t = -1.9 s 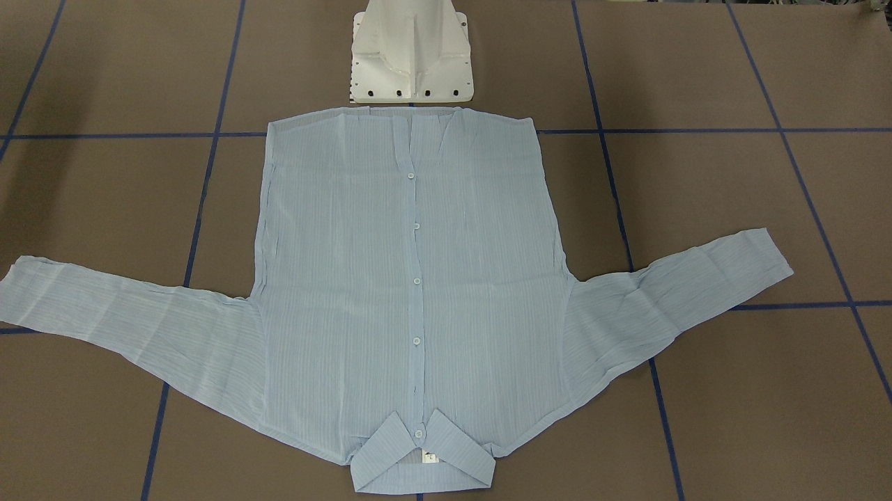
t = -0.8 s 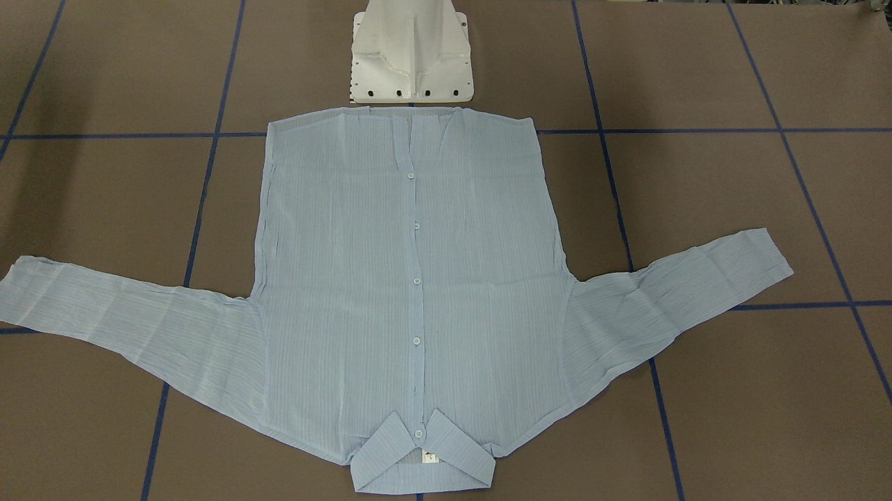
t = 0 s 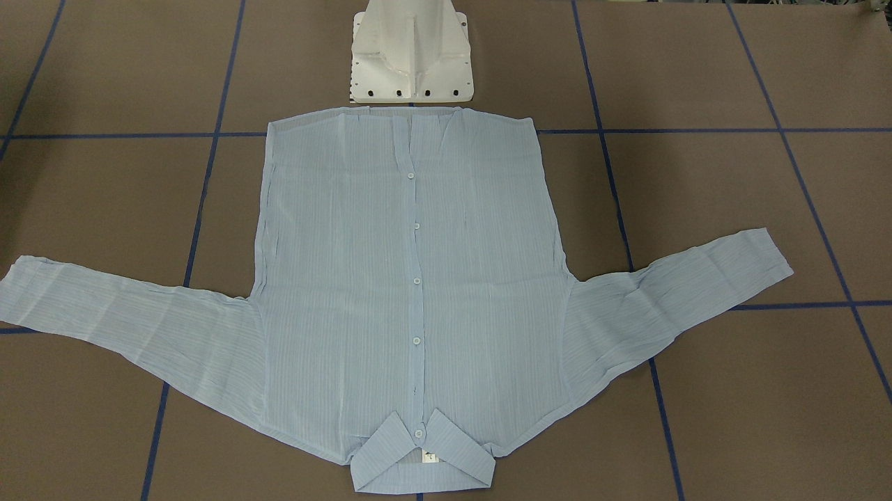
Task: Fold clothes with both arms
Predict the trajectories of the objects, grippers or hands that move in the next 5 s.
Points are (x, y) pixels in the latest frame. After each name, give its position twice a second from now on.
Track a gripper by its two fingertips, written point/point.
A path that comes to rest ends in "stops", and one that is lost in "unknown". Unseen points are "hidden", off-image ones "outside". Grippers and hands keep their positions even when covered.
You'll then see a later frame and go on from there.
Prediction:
light blue button-up shirt: (407, 295) (407, 295) (407, 295) (407, 295) (407, 295) (407, 295) (408, 295) (413, 295) (422, 295) (429, 294) (435, 293)
robot's right gripper: outside outside outside outside (5, 310)/outside (0, 313)/outside (2, 312)/(2, 312) (27, 306)/(26, 306) (113, 288)/(113, 288) (286, 288)/(286, 288) (394, 294)/(394, 294)

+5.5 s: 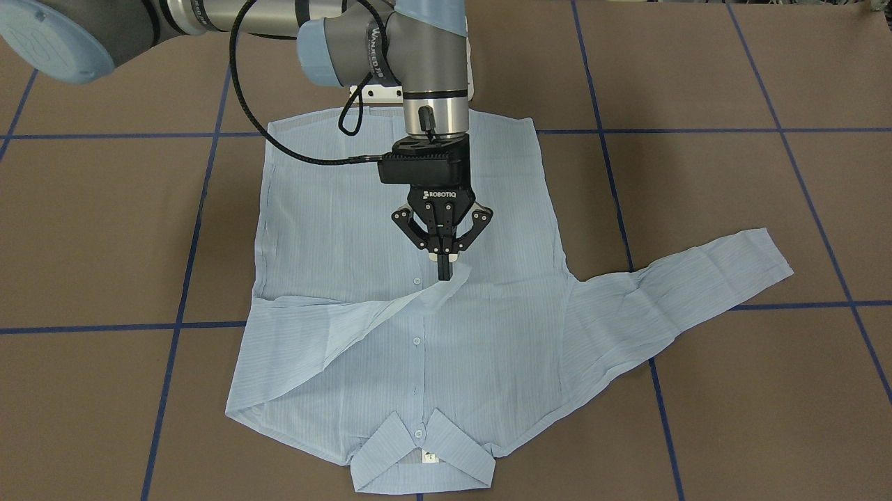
robot's left gripper: outside outside outside outside outside/(850, 182) (872, 233)/(820, 210) (845, 242)/(799, 227) (815, 247)/(774, 236) (785, 246)/(746, 235) (768, 244)/(735, 233) (774, 229)/(744, 220)
robot's right gripper: (445, 281)/(444, 281) (491, 289)/(489, 289) (553, 287)/(496, 282) (491, 320)/(423, 310) (309, 307)/(239, 312) (152, 272)/(85, 289) (112, 259)/(48, 277) stops

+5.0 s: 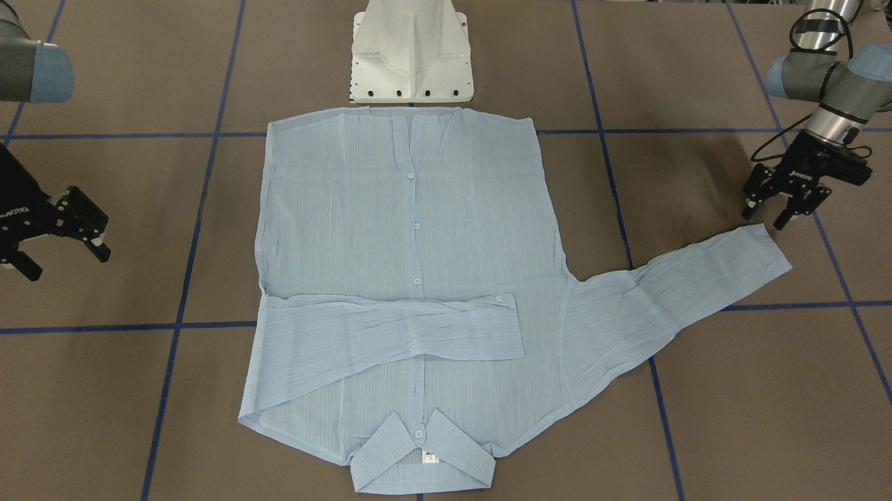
light blue button-up shirt: (443, 292) (443, 292) (443, 292) (443, 292) (442, 292) (441, 292) (438, 292) (427, 292) (421, 292) stops
robot's left gripper: (774, 230)/(744, 220) (775, 228)/(746, 220) (769, 231)/(740, 223) (763, 230)/(738, 222) (749, 228)/(744, 226) (741, 230)/(741, 230) (707, 239)/(707, 239) (586, 281)/(586, 281) (449, 287)/(449, 287) (389, 286)/(389, 286) (346, 277)/(341, 276)

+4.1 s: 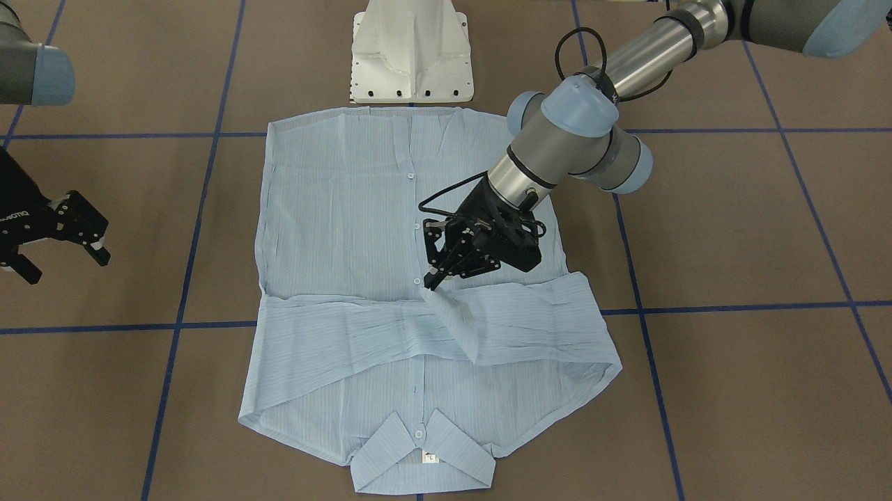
robot's left gripper: (429, 285)/(429, 285) (372, 286)/(372, 286) (344, 275)/(330, 271) (389, 271)/(339, 253) (492, 229)/(443, 209) (553, 184)/(505, 166) (560, 145)/(517, 135) (548, 125)/(511, 121) (536, 128)/(527, 127) stops
robot's right gripper: (105, 262)/(41, 278) (105, 262)/(41, 279) (106, 263)/(41, 279) (113, 263)/(50, 277) (203, 241)/(148, 248) (280, 178)/(232, 181) (295, 141)/(250, 139) stops

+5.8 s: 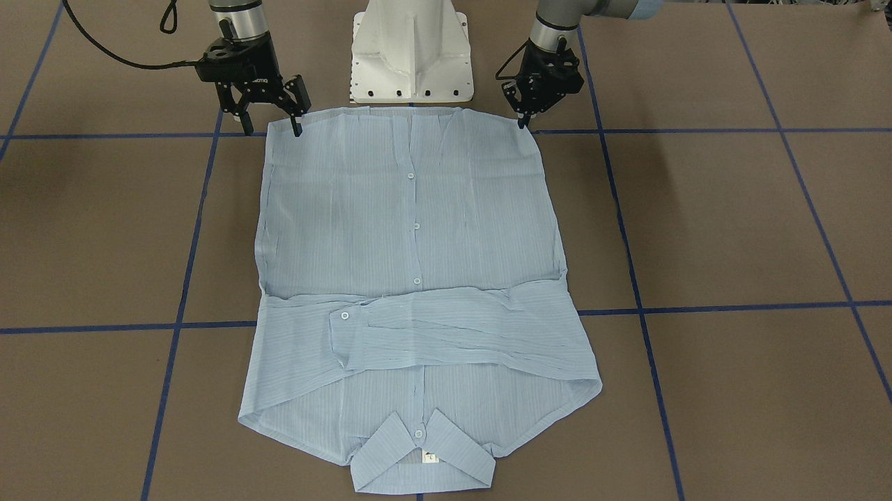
light blue button-up shirt: (417, 292) (417, 292) (417, 292) (417, 292) (417, 292) (417, 292) (417, 292) (417, 292) (412, 278) (404, 252) (401, 230)
robot's left gripper: (521, 128)/(521, 128) (516, 129)/(515, 129) (514, 129)/(513, 129) (515, 132)/(514, 132) (515, 133)/(515, 133) (516, 133)/(515, 133) (516, 133)/(515, 133) (515, 133)/(515, 133) (509, 121)/(509, 121) (498, 33)/(498, 33) (511, 19)/(510, 19)
robot's right gripper: (298, 137)/(253, 136) (304, 129)/(261, 128) (287, 133)/(254, 133) (272, 135)/(251, 135) (270, 132)/(256, 132) (275, 131)/(262, 131) (278, 133)/(267, 133) (273, 133)/(273, 133) (276, 116)/(275, 116) (260, 35)/(260, 35) (255, 33)/(255, 33)

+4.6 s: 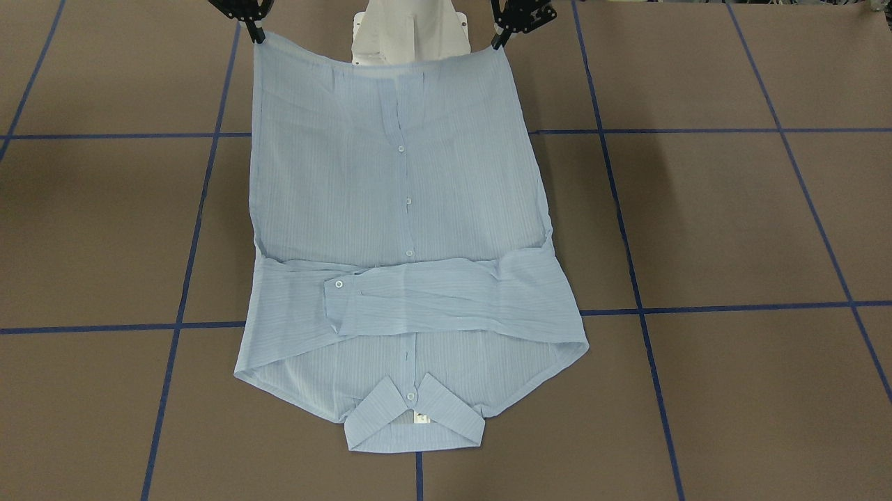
light blue button-up shirt: (403, 249) (401, 227) (401, 220) (405, 242) (409, 264) (412, 275) stops
robot's left gripper: (500, 19)/(500, 19) (511, 34)/(511, 34) (529, 132)/(528, 132) (538, 209)/(538, 209) (548, 265)/(547, 265) (565, 301)/(564, 301) (576, 311)/(575, 311) (585, 297)/(550, 290) (588, 241)/(542, 229) (561, 201)/(521, 191) (544, 199)/(521, 193)
robot's right gripper: (259, 29)/(258, 29) (257, 37)/(256, 37) (247, 103)/(246, 103) (253, 231)/(253, 231) (238, 305)/(238, 305) (252, 333)/(252, 333) (251, 339)/(250, 338) (268, 334)/(237, 327) (278, 327)/(224, 316) stops

